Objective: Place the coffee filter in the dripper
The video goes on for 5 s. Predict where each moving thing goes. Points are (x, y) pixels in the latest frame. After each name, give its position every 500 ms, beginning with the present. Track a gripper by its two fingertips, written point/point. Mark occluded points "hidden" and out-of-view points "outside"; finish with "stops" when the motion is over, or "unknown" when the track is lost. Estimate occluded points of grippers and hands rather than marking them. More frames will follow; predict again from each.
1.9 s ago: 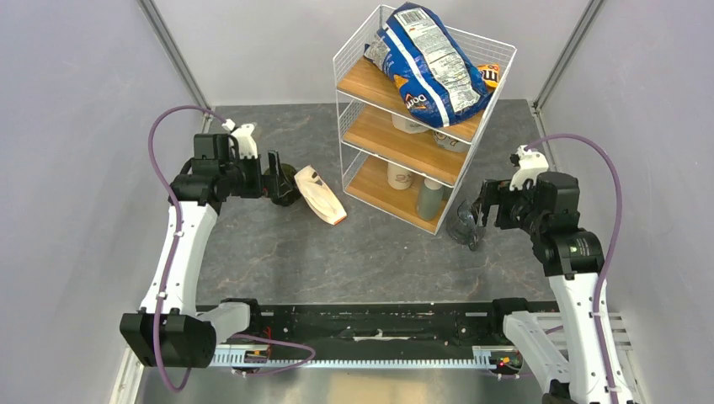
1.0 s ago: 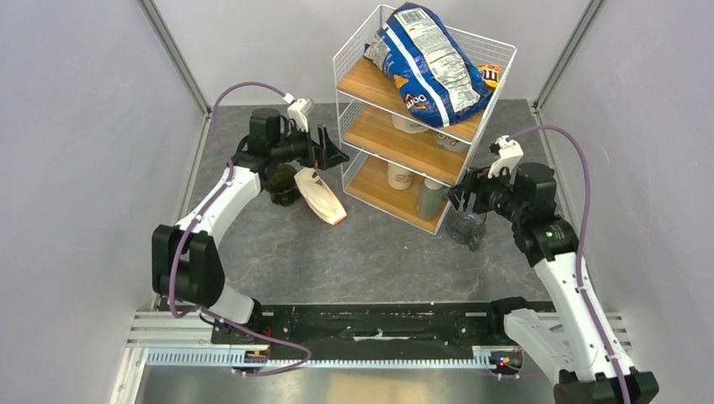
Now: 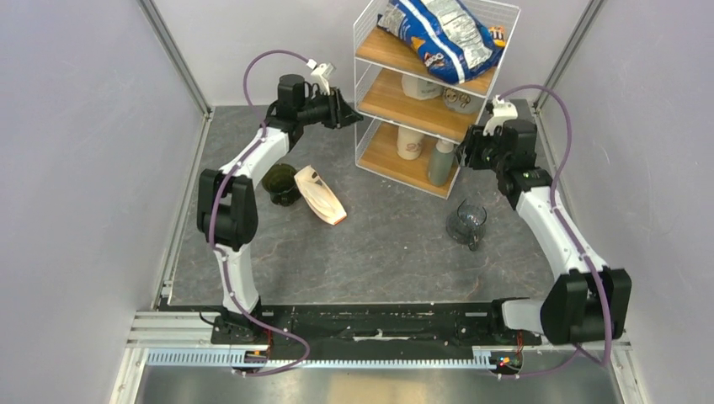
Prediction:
white wire rack with wooden shelves, snacks and cups: (432, 85) (434, 79) (435, 77) (435, 77) (435, 77) (435, 77) (433, 77) (419, 78) stops
glass carafe: (466, 224) (466, 224) (466, 224) (466, 224) (466, 224) (464, 224) (432, 221) (396, 223) (393, 224) (382, 227) (377, 229)
robot's left gripper: (359, 117)/(363, 118) (359, 105)/(371, 107) (324, 121)/(342, 126) (311, 146)/(329, 156) (305, 159)/(325, 168) (300, 166)/(321, 175) (288, 170)/(311, 178) (280, 176)/(304, 183) (279, 177)/(303, 184) (279, 177)/(303, 185) (248, 184)/(272, 180)
robot's right gripper: (457, 150)/(473, 150) (461, 141)/(481, 140) (473, 179)/(496, 167) (513, 212)/(518, 192) (501, 233)/(499, 214) (483, 231)/(480, 214) (450, 224)/(443, 208) (415, 224)/(407, 209) (418, 230)/(410, 215) (399, 217)/(388, 201) (433, 223)/(433, 194)

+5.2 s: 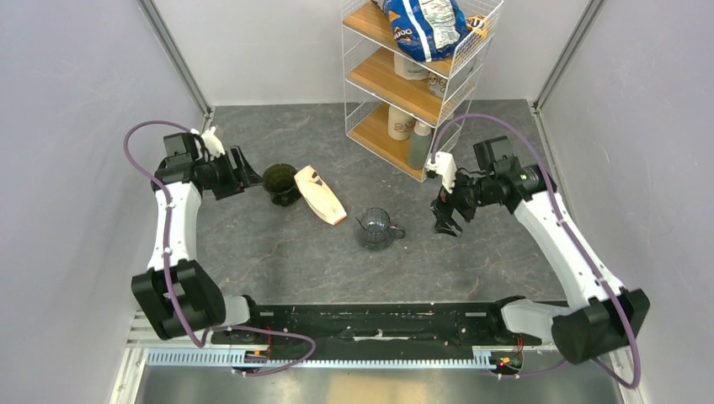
dark green coffee dripper: (281, 184) (281, 184) (282, 184) (278, 180) (271, 174) (272, 166) (309, 165) (368, 209) (373, 208) stops
robot's left gripper: (244, 189)/(262, 181) (258, 208)/(273, 202) (273, 203)/(287, 198) (274, 192)/(281, 190) (272, 187)/(274, 187) (253, 176)/(256, 175) (297, 181)/(299, 182) (348, 215)/(349, 218) stops
robot's right gripper: (433, 229)/(443, 202) (437, 226)/(456, 204) (441, 231)/(460, 210) (441, 231)/(461, 210) (441, 230)/(461, 209) (439, 230)/(459, 209) (434, 227)/(454, 208) (433, 231)/(454, 214) stops

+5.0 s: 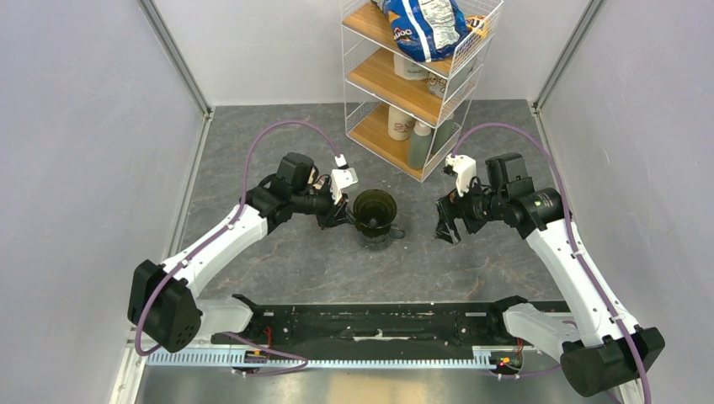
robot's left gripper: (353, 216)/(354, 220) (351, 212)/(356, 225) (329, 198)/(337, 211) (337, 201)/(345, 212) (344, 206)/(351, 219) (316, 197)/(326, 210) (308, 185)/(308, 204) (323, 201)/(320, 207) (324, 198)/(321, 204) stops

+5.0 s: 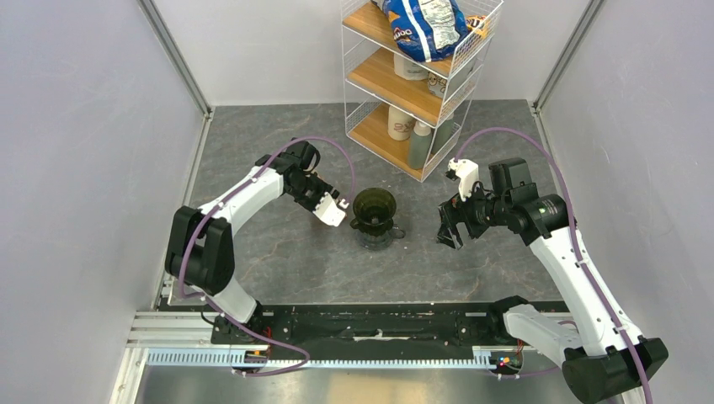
white paper coffee filter: hidden hidden hidden hidden (322, 180) (332, 137) (338, 114) (315, 114) (315, 119) stops
robot's left gripper: (328, 195)/(322, 205) (327, 197)/(323, 203) (326, 200)/(323, 204) (324, 192)/(324, 192) (305, 166)/(305, 166) (334, 126)/(334, 126) (332, 104)/(332, 104) (305, 108)/(305, 108) (309, 115)/(309, 115) stops
robot's right gripper: (436, 238)/(456, 219) (436, 238)/(457, 219) (437, 238)/(457, 219) (436, 238)/(456, 219) (432, 218)/(453, 198) (417, 168)/(439, 152) (373, 126)/(396, 119) (318, 127)/(346, 121) (311, 116)/(341, 111) (316, 110)/(346, 107) (327, 121)/(349, 118)

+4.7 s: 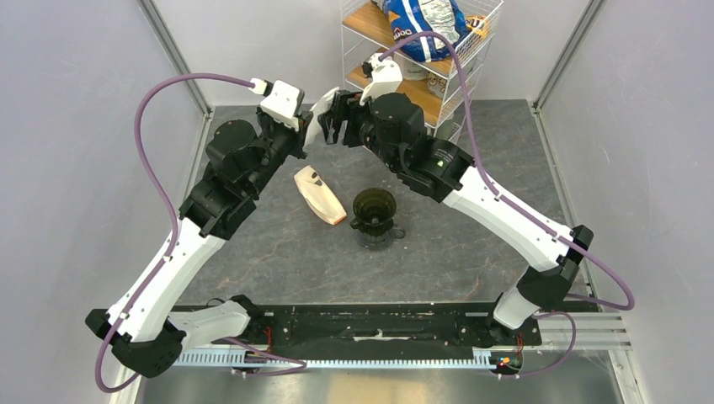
white paper coffee filter: (319, 116) (321, 126) (339, 128) (356, 165) (358, 204) (365, 201) (370, 201) (374, 206) (382, 217) (386, 225) (384, 205)
robot's left gripper: (312, 112)/(312, 112) (314, 113)/(314, 113) (316, 119)/(327, 126) (286, 140)/(309, 173) (334, 168)/(333, 206) (352, 186)/(350, 211) (353, 194)/(353, 204) (359, 209)/(359, 215) (367, 220)/(366, 225) (371, 224)/(370, 229) (339, 165)/(350, 198)
robot's right gripper: (321, 116)/(349, 112) (329, 126)/(345, 122) (344, 121)/(344, 121) (367, 154)/(367, 154) (365, 194)/(365, 194) (367, 190)/(367, 190) (367, 193)/(370, 188) (372, 204)/(382, 176) (383, 205)/(392, 167) (382, 214)/(383, 188) (390, 191)/(390, 191)

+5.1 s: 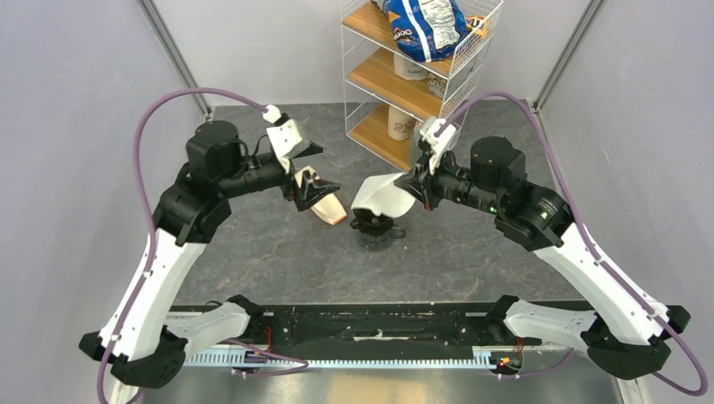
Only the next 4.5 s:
white paper coffee filter: (383, 196) (382, 174) (378, 175) (379, 181) (381, 192) (387, 204) (384, 204) (383, 201) (383, 196) (380, 194)
robot's left gripper: (325, 150)/(340, 184) (351, 171)/(352, 207) (376, 178)/(368, 205) (370, 192)/(369, 195) (374, 202)/(374, 202) (375, 212)/(375, 212) (376, 216)/(376, 216) (375, 219)/(375, 219) (381, 208)/(366, 231) (326, 165)/(333, 197)
robot's right gripper: (396, 179)/(396, 179) (401, 169)/(401, 169) (394, 176)/(394, 176) (392, 178)/(392, 178) (380, 179)/(397, 171) (372, 200)/(386, 180) (373, 208)/(383, 191) (379, 197)/(383, 192) stops

